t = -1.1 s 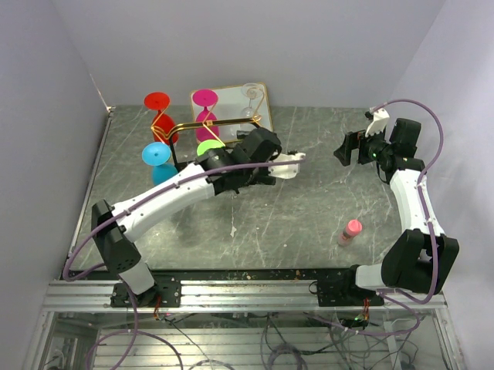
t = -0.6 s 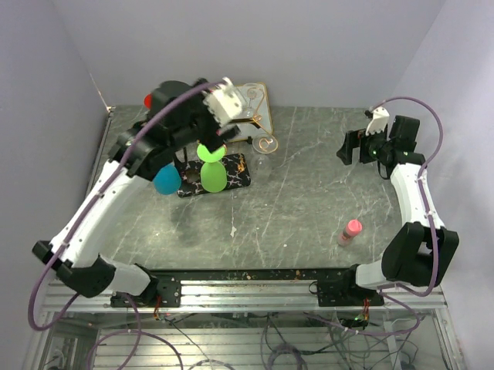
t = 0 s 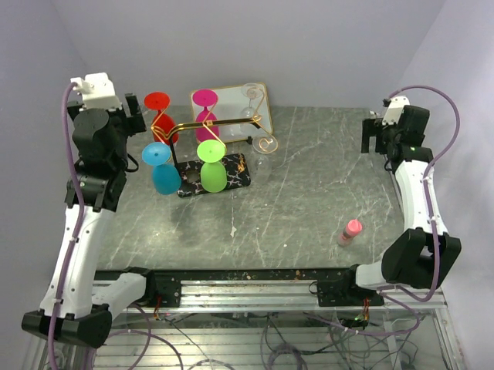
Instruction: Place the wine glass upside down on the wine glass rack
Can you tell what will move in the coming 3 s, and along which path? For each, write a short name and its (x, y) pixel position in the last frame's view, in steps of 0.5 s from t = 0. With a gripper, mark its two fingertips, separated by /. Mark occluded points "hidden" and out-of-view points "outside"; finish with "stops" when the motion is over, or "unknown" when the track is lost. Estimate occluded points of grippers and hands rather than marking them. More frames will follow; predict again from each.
robot's left gripper: (96, 110)/(131, 105) (90, 122)/(128, 121) (98, 131)/(134, 133) (94, 139)/(131, 140) (93, 146)/(130, 145) stops
robot's right gripper: (365, 142)/(395, 140) (368, 134)/(403, 128) (358, 150)/(390, 142) (368, 150)/(403, 144) (367, 155)/(402, 151) (365, 159)/(400, 155) (364, 159)/(398, 155)

